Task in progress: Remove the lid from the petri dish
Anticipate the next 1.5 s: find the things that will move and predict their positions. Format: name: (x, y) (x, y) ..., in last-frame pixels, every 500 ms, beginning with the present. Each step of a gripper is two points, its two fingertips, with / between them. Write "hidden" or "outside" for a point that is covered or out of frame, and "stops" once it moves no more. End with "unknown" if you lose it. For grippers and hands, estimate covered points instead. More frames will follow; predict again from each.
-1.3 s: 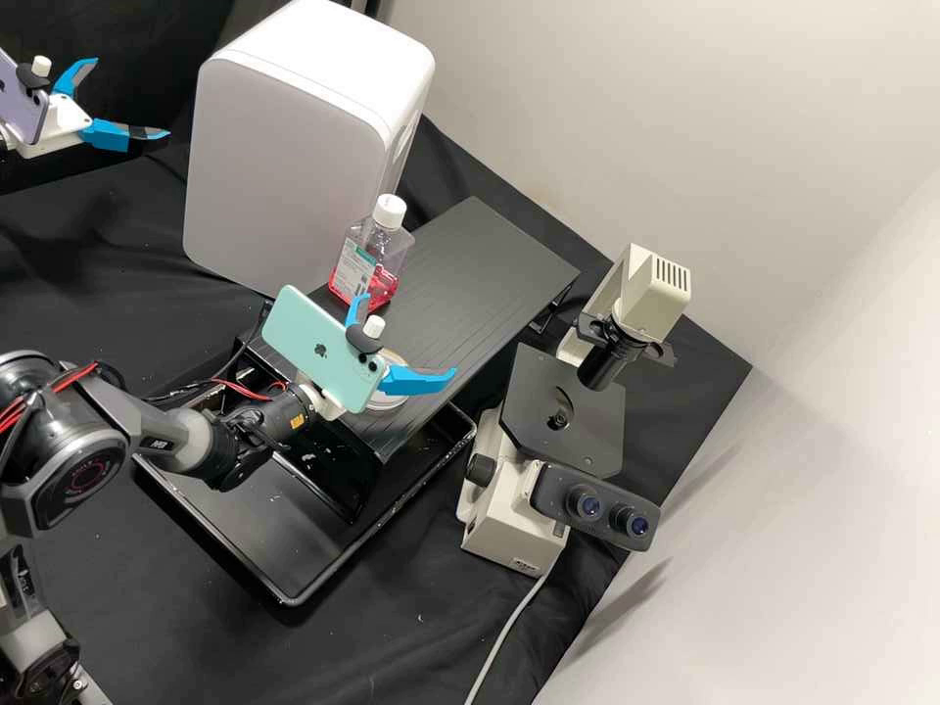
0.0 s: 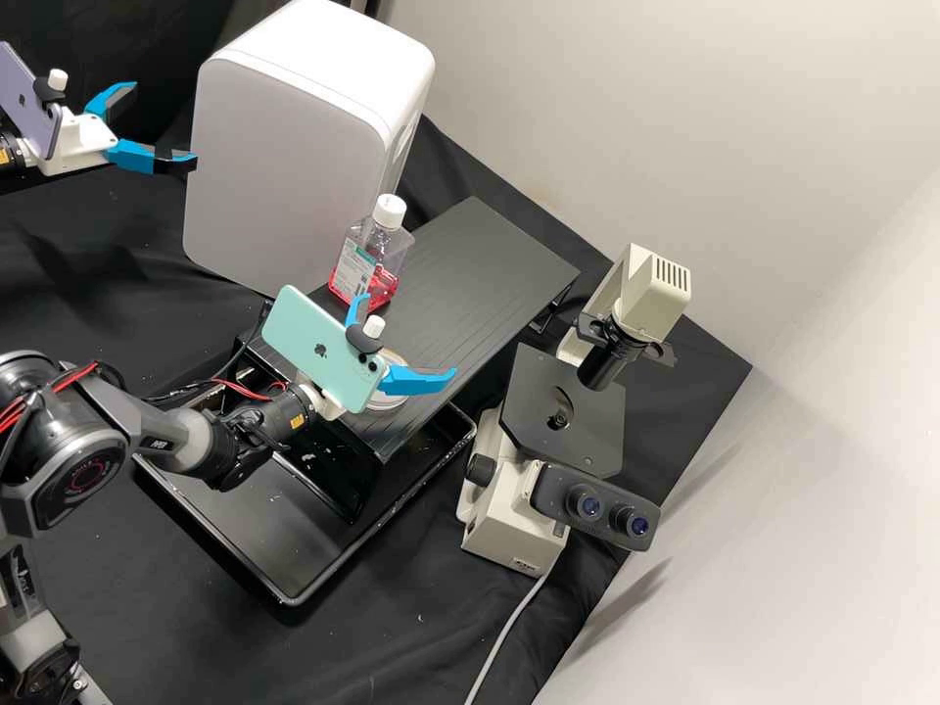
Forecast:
robot's left gripper: (183, 157)/(125, 90) (191, 183)/(146, 108) (191, 251)/(175, 166) (193, 302)/(196, 214)

